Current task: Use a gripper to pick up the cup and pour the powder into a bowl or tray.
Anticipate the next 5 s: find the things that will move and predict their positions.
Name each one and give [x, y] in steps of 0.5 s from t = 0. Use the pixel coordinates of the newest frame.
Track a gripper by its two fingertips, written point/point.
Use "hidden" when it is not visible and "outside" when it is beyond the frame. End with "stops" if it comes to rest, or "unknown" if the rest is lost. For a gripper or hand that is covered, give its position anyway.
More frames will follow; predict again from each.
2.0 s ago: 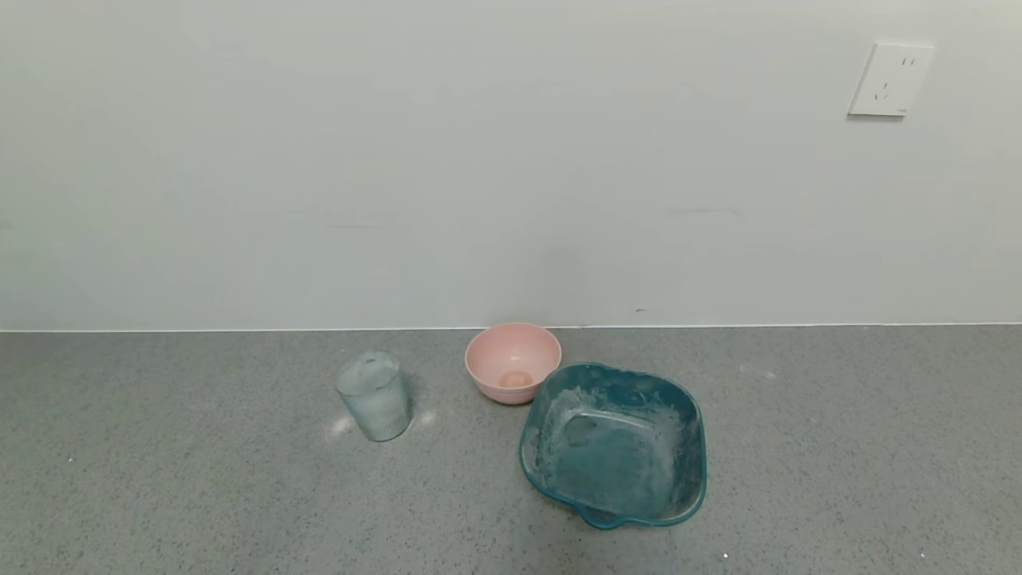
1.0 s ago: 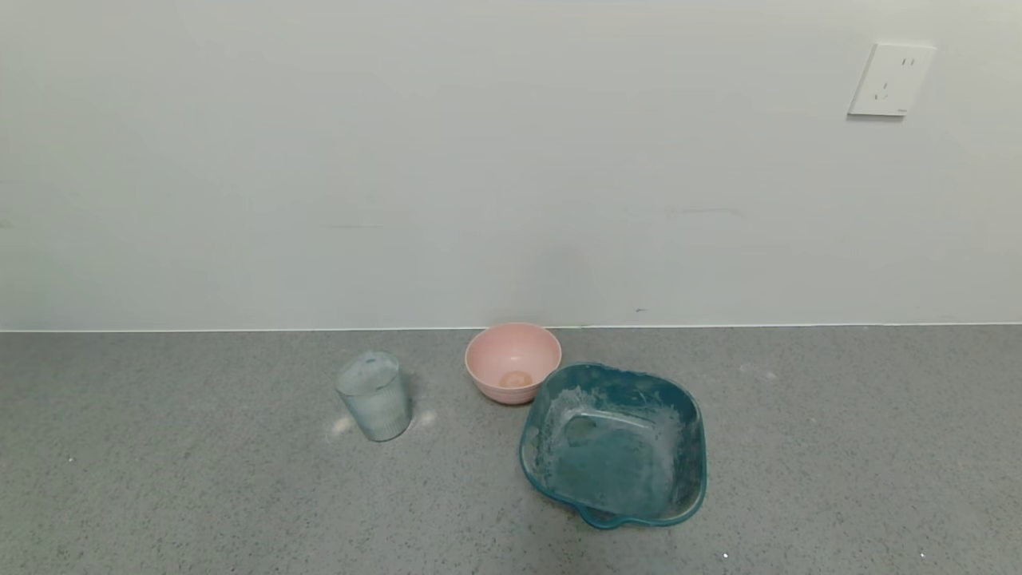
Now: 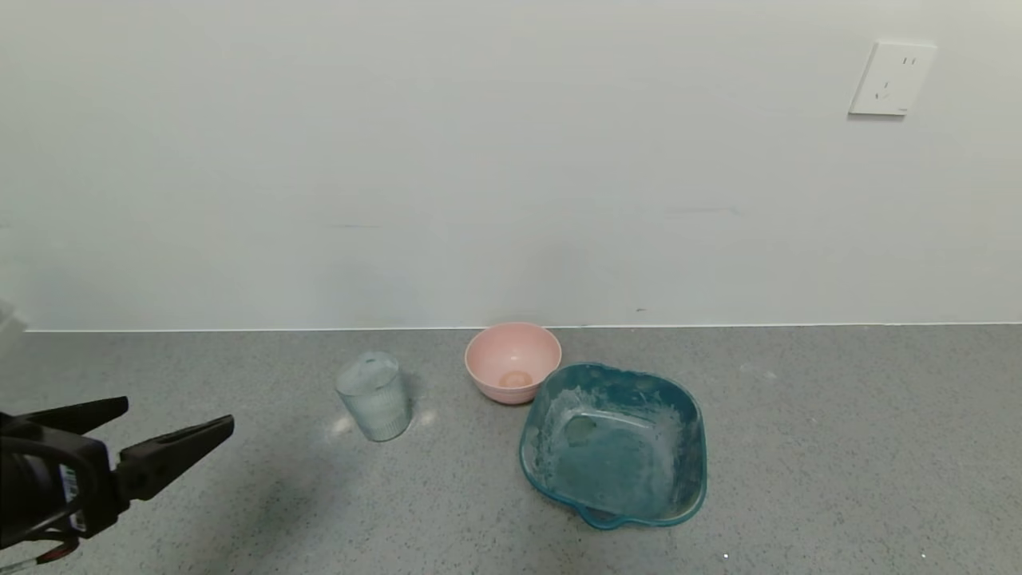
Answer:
robot's left gripper: [122, 404]/[226, 418] [210, 441]/[295, 458] [261, 452]/[337, 469] [289, 437]/[359, 452] [311, 423]/[377, 436] [323, 427]/[387, 438] [330, 407]/[392, 416] [339, 401]/[399, 410] [346, 395]/[405, 402] stops

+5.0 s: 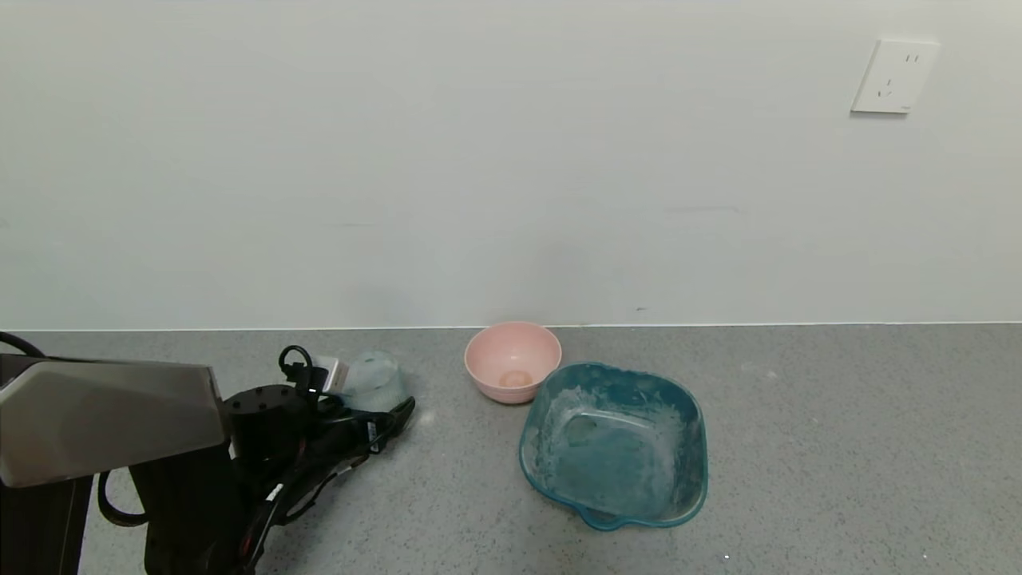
translucent ribbed cup: [374, 396] [373, 396] [372, 392] [369, 375] [387, 325] [429, 290] [488, 285] [534, 300] [559, 320] hidden hidden
robot's left gripper: [349, 393]/[408, 400] [355, 394]/[400, 398] [354, 390]/[398, 395] [348, 379]/[395, 384] [365, 325]/[415, 339] [404, 287]/[456, 308] [458, 278]/[508, 307] [501, 283]/[545, 318] [525, 301]/[563, 343] [534, 322]/[564, 370] [536, 325]/[561, 376]

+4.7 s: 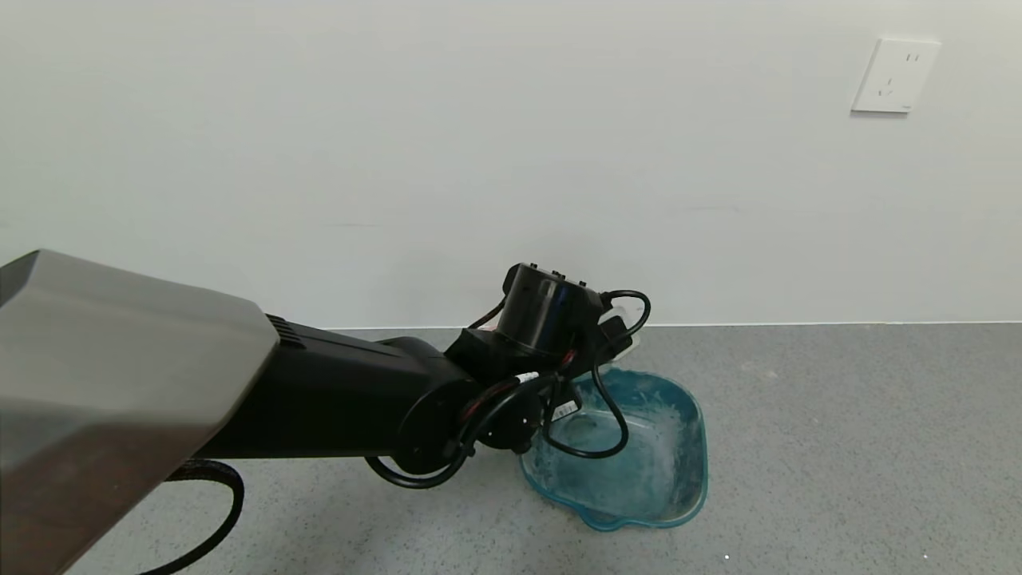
robot's left gripper: [533, 324]/[560, 374] [539, 325]/[561, 377] [543, 322]/[558, 377] [548, 318]/[554, 374] [548, 315]/[546, 371] [544, 307]/[537, 363] [544, 296]/[534, 351] [545, 289]/[532, 345] [551, 292]/[534, 348] [556, 298]/[536, 353] [558, 303]/[535, 359]

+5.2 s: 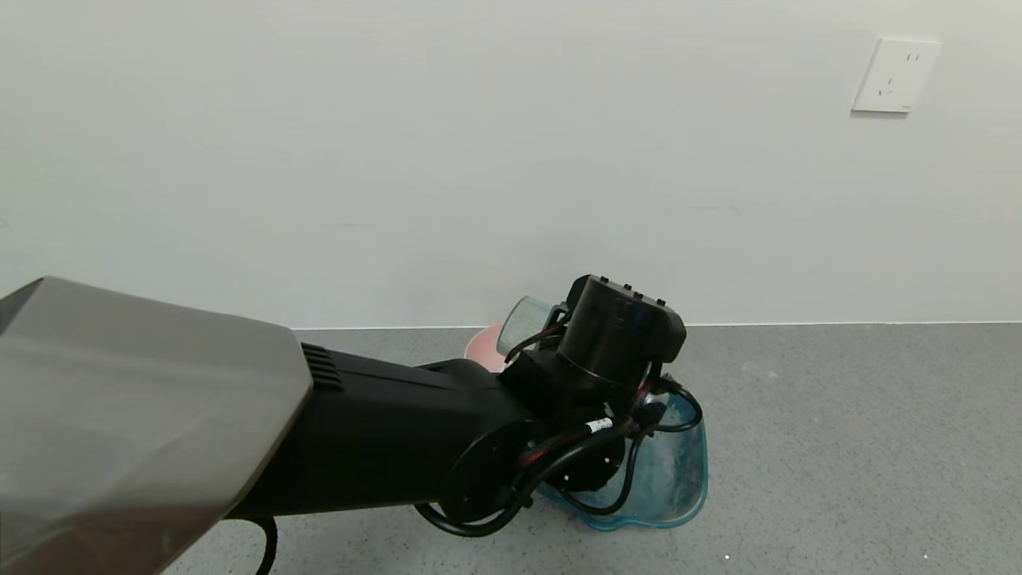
translucent ribbed cup: [556, 343] [560, 351] [562, 354] [562, 353] [562, 352] [562, 348] [561, 347] [562, 347] [569, 347] [577, 347] [563, 334]
robot's left gripper: [558, 307]/[535, 362] [564, 315]/[540, 370] [566, 319]/[541, 373] [566, 317]/[541, 371] [567, 315]/[540, 370] [567, 312]/[540, 366] [568, 311]/[540, 365] [567, 310]/[540, 365] [570, 307]/[553, 365] [572, 319]/[571, 377] [558, 302]/[571, 358]

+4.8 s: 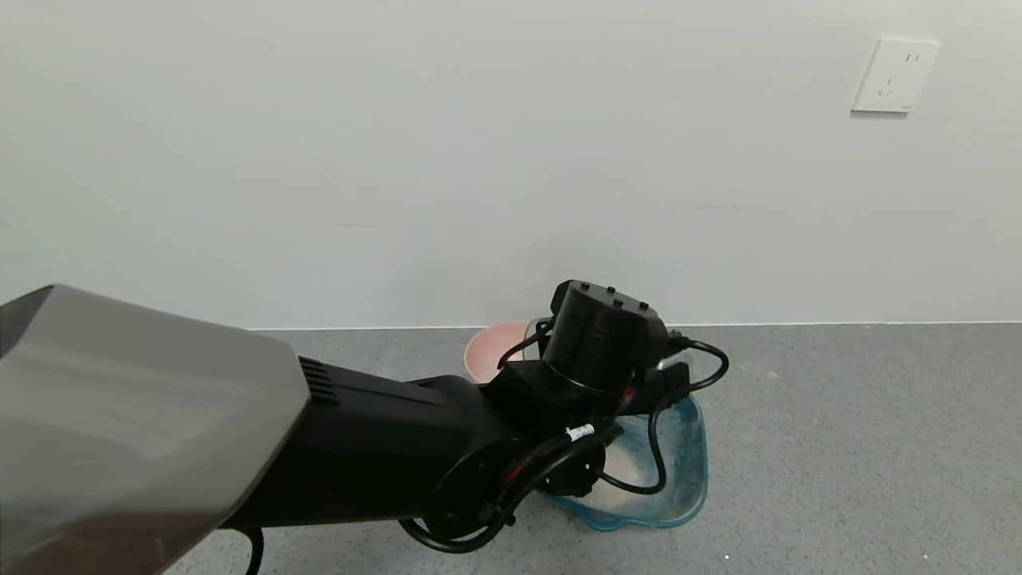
translucent ribbed cup: [581, 347] [535, 315] [489, 284] [432, 292] [374, 301] [329, 311] [323, 321] [344, 337] [362, 353] [373, 362] [378, 370]
robot's left gripper: [568, 312]/[576, 370] [530, 293]/[549, 347] [455, 268]/[486, 317] [403, 277]/[441, 323] [347, 289]/[396, 329] [298, 309]/[354, 332] [302, 315]/[355, 326] [330, 339]/[377, 346] [347, 353]/[392, 359] [357, 361]/[399, 366] [364, 374]/[406, 379]

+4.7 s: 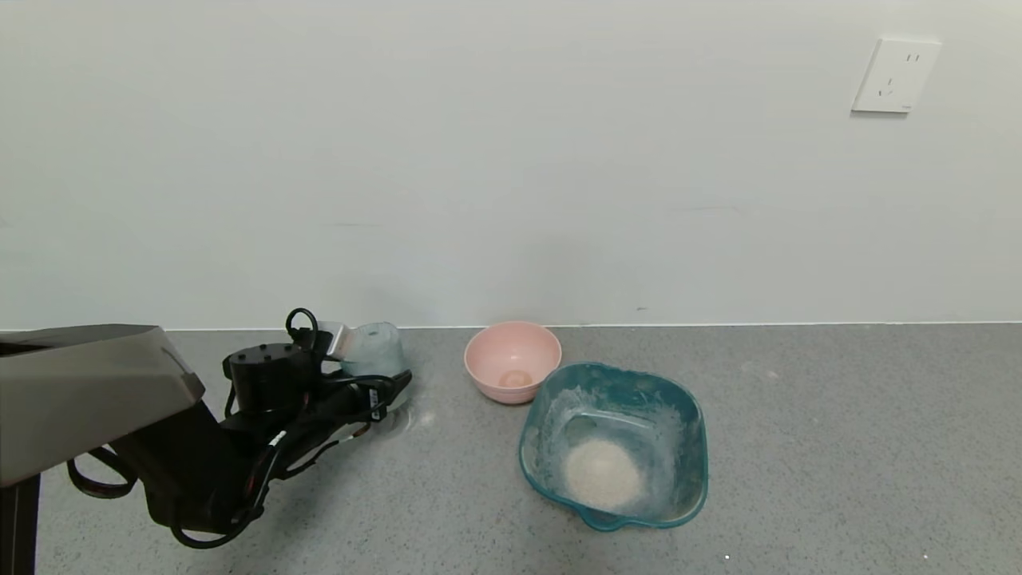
robot's left gripper: [360, 368]/[402, 373] [365, 377]/[406, 382] [364, 379]/[408, 384] [358, 379]/[410, 386] [337, 376]/[396, 383] [246, 366]/[328, 376] [10, 432]/[140, 455] outside outside outside outside

